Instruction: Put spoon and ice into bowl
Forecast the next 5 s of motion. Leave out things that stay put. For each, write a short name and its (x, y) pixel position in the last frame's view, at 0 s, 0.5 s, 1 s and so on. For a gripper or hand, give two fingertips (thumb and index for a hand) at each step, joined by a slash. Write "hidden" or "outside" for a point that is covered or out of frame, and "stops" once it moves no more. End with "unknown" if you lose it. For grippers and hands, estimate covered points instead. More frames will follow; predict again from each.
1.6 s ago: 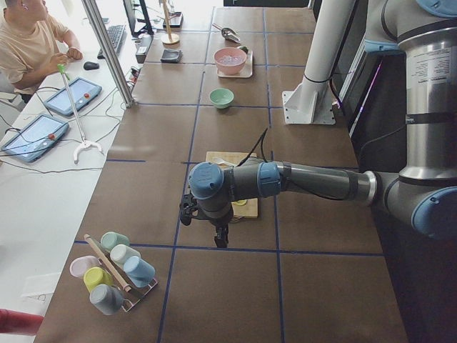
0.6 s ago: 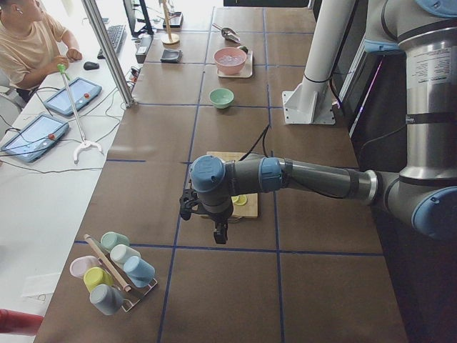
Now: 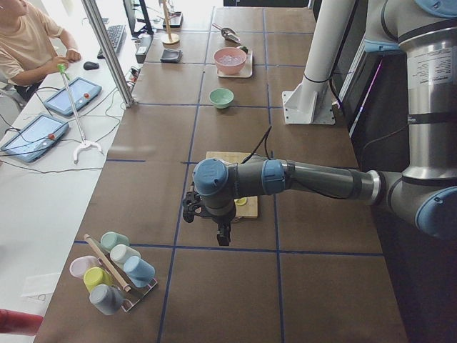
white plastic spoon: hidden hidden hidden hidden hidden (231, 164) (231, 164) (231, 164) (229, 152) (227, 133) (228, 113)
hand in image (person's right) on the left: (67, 57)/(71, 60) (70, 54)/(74, 58) (73, 51)/(77, 56) (79, 54)/(85, 58) (87, 58)/(94, 62) (91, 60)/(99, 64) stops
robot's left gripper: (228, 240)/(230, 214) (227, 240)/(230, 214) (220, 222)/(224, 197) (208, 186)/(214, 167) (211, 166)/(219, 152) (218, 165)/(227, 154) (220, 168)/(227, 159) (223, 168)/(228, 161) (227, 165)/(229, 163) (227, 143)/(227, 141) (230, 113)/(230, 111)
robot's right gripper: (239, 5)/outside (237, 13)/(236, 9) (236, 18)/(235, 13) stops

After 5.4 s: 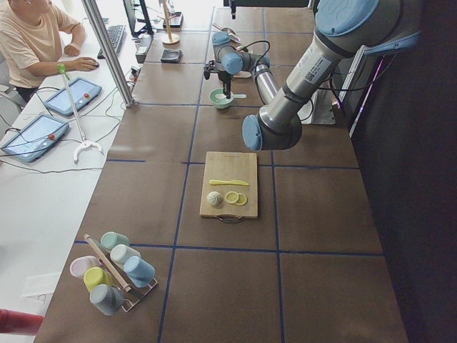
robot's left gripper: (229, 98)/(229, 97) (227, 93)/(227, 92) (224, 96)/(226, 88) (223, 102)/(225, 90) (223, 117)/(226, 103) (224, 126)/(227, 112) stops
robot's right gripper: (235, 19)/(234, 13) (235, 18)/(234, 13) (235, 19)/(234, 14) (231, 31)/(231, 25) (228, 48)/(228, 40) (225, 58)/(226, 51) (228, 61)/(228, 54) (230, 62)/(230, 55) (231, 60)/(232, 56) (232, 59)/(232, 56) (231, 66)/(232, 64)

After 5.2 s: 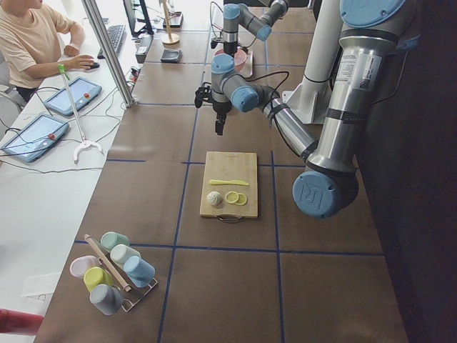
hand in image (person's right) on the left: (88, 59)/(95, 61) (87, 58)/(94, 61) (86, 58)/(92, 61) (85, 58)/(91, 61) (85, 58)/(91, 61) (85, 58)/(91, 62) (86, 58)/(93, 62) (86, 59)/(94, 62) (86, 59)/(94, 62) (71, 47)/(78, 48) (51, 32)/(59, 29)
robot's left gripper: (220, 134)/(224, 119) (220, 140)/(224, 124) (220, 140)/(224, 124) (218, 147)/(223, 131) (209, 182)/(219, 164) (202, 222)/(211, 199) (206, 238)/(212, 213) (206, 237)/(212, 213) stops
robot's right gripper: (230, 76)/(231, 74) (224, 94)/(225, 92) (223, 98)/(226, 93) (221, 83)/(226, 77) (218, 53)/(223, 49) (221, 32)/(223, 27) (229, 15)/(228, 9) (238, 3)/outside stops

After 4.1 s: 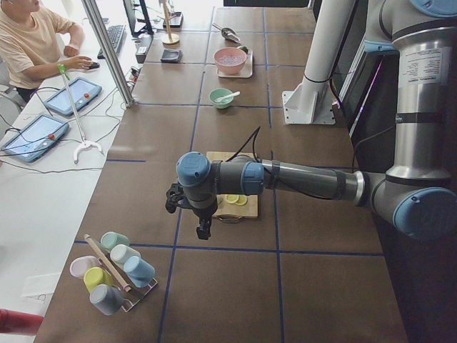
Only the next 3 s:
hand in image (person's right) on the left: (86, 59)/(94, 62) (67, 44)/(74, 44) (47, 29)/(54, 25) (27, 14)/(34, 7) (32, 28)/(38, 24) (40, 47)/(44, 46) (47, 64)/(51, 68)
robot's left gripper: (208, 234)/(213, 209) (209, 235)/(214, 210) (211, 237)/(216, 212) (214, 239)/(218, 214) (213, 241)/(218, 216) (215, 247)/(219, 222) (214, 247)/(219, 222)

